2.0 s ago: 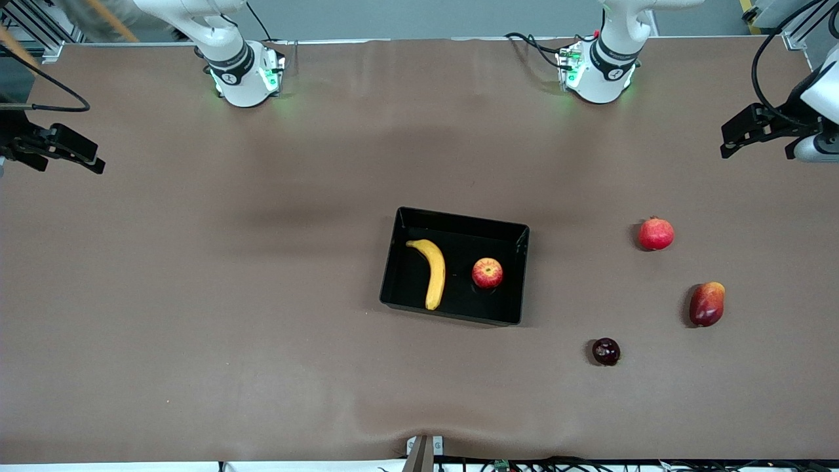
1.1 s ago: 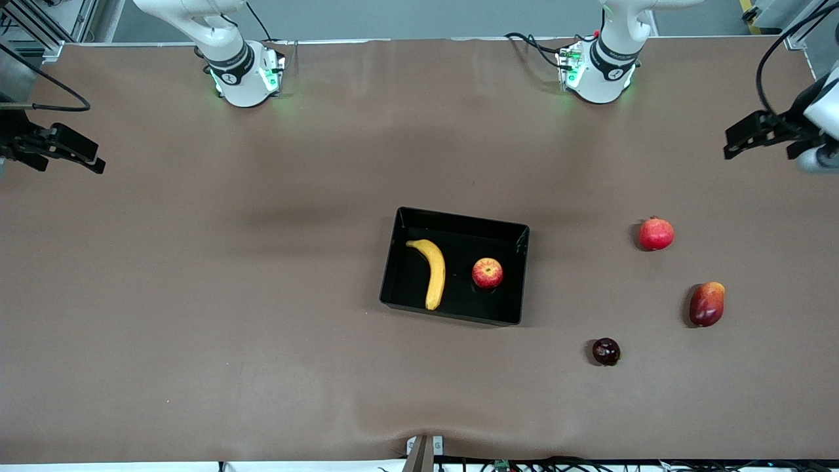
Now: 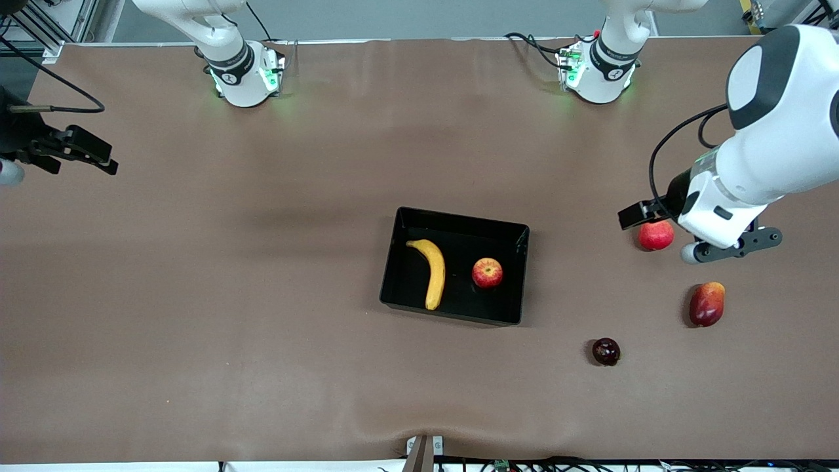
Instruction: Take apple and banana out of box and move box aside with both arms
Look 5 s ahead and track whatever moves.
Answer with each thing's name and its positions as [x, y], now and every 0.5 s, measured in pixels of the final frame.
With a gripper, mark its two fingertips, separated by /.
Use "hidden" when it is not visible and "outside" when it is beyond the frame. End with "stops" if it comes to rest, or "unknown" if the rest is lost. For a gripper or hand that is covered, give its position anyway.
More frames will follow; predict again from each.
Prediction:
red-yellow apple: [488, 273] [488, 273] [488, 273] [488, 273] [488, 273] [488, 273] hidden [485, 274] [483, 275] [488, 272] [516, 268]
robot's left gripper: [623, 225]/[669, 214] [574, 249]/[614, 228] [533, 267]/[566, 240] [503, 282]/[532, 254] [485, 281]/[513, 255] [475, 286]/[502, 263] [473, 286]/[500, 264] [473, 287]/[496, 267] [473, 289]/[494, 270] [478, 288]/[501, 268] [508, 281]/[534, 262]
robot's right gripper: [62, 169]/[115, 170] [89, 176]/[142, 174] [109, 179]/[162, 175] [113, 182]/[165, 178] [115, 187]/[166, 183] [116, 188]/[167, 185] [118, 190]/[168, 186] [119, 191]/[170, 187] [140, 198]/[190, 192] [182, 199]/[231, 197] [183, 201]/[232, 199]

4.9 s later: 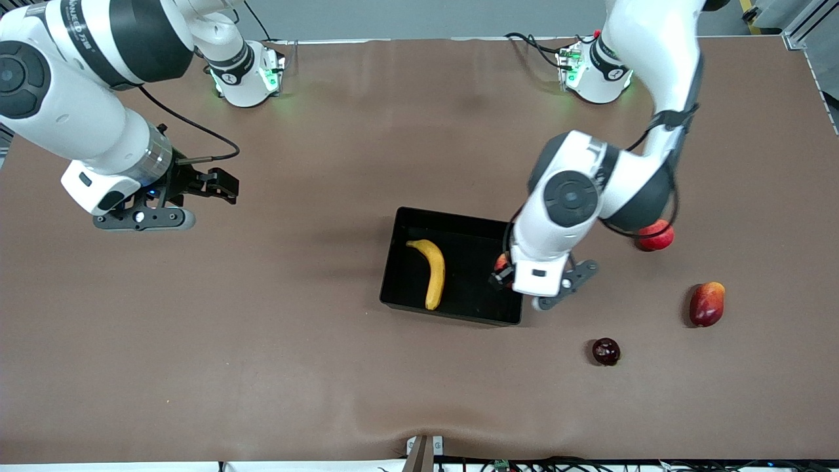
red-yellow apple: [511, 269] [552, 266] [592, 266] [618, 268] [645, 269] [670, 271] [674, 281] [668, 290] [665, 295] stops
robot's left gripper: [502, 282]/[528, 262] [541, 278]/[571, 261] [578, 278]/[609, 263] [614, 275]/[645, 262] [641, 276]/[671, 267] [658, 278]/[687, 272] [662, 287]/[690, 283] [652, 295]/[681, 291] [647, 300]/[681, 296] [614, 292]/[652, 287] [522, 279]/[559, 269]
robot's right gripper: [184, 201]/[233, 199] [181, 202]/[230, 200] [182, 202]/[230, 201] [181, 203]/[230, 202] [182, 203]/[230, 202] [183, 205]/[231, 204] [188, 211]/[235, 211] [249, 226]/[294, 231] [307, 240]/[346, 248] [287, 252]/[326, 263] [256, 262]/[295, 271]

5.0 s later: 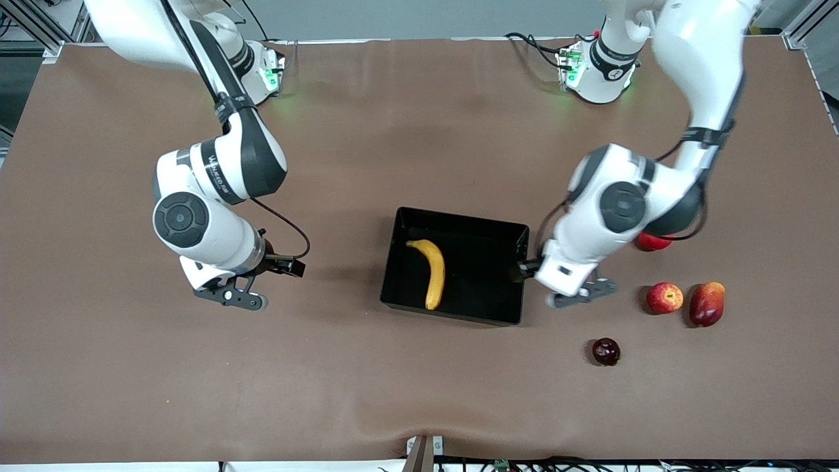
yellow banana: [431, 271] [431, 271] [431, 271] [431, 271] [429, 271] [433, 273] [448, 280] [505, 278] [572, 274] [622, 270] [619, 268]
robot's left gripper: [520, 279]/[557, 269] [450, 267]/[488, 260] [427, 269]/[463, 267] [418, 273]/[452, 273] [424, 275]/[441, 276] [430, 277]/[445, 277] [442, 282]/[458, 281] [505, 291]/[523, 288] [593, 277]/[611, 276] [613, 274]/[629, 273] [601, 270]/[615, 270]
robot's right gripper: [256, 262]/[295, 271] [250, 262]/[288, 272] [250, 262]/[288, 272] [250, 262]/[288, 272] [250, 262]/[288, 271] [249, 262]/[288, 271] [249, 262]/[288, 271] [270, 257]/[308, 265] [339, 249]/[375, 254] [369, 259]/[404, 263] [377, 267]/[404, 270]

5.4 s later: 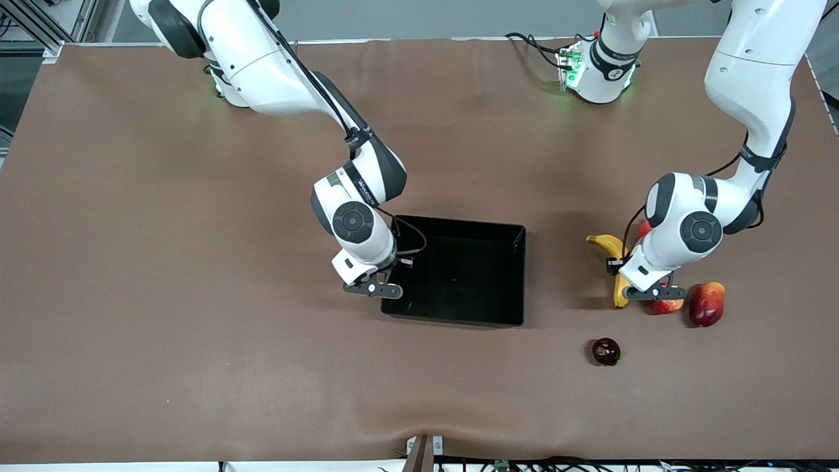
black rectangular box: [454, 271] [452, 279] [406, 287] [292, 284] [221, 281] [189, 285] [187, 292] stops
robot's left gripper: [614, 272]/[629, 271] [605, 275]/[639, 275] [660, 260]/[708, 258] [721, 223]/[780, 215] [741, 183]/[802, 176] [736, 166]/[793, 161] [728, 159]/[784, 154] stops
robot's right gripper: [389, 268]/[396, 269] [386, 275]/[387, 275] [334, 279]/[335, 279] [221, 282]/[222, 282] [142, 278]/[143, 278] [132, 287]/[133, 287] [131, 294]/[132, 294] [111, 304]/[133, 304] [82, 316]/[122, 311] [107, 289]/[150, 285] [101, 237]/[148, 235]

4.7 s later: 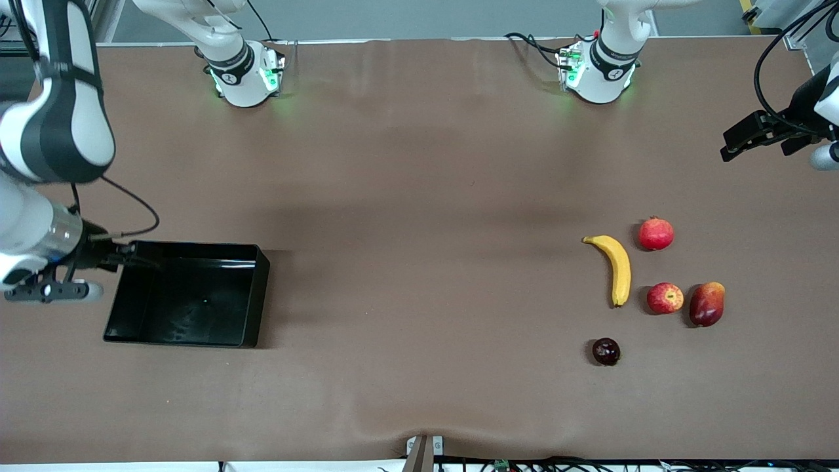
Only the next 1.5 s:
robot's right gripper: [117, 268]/[162, 266] [80, 213]/[130, 211] [51, 185]/[103, 184] [27, 163]/[81, 165]

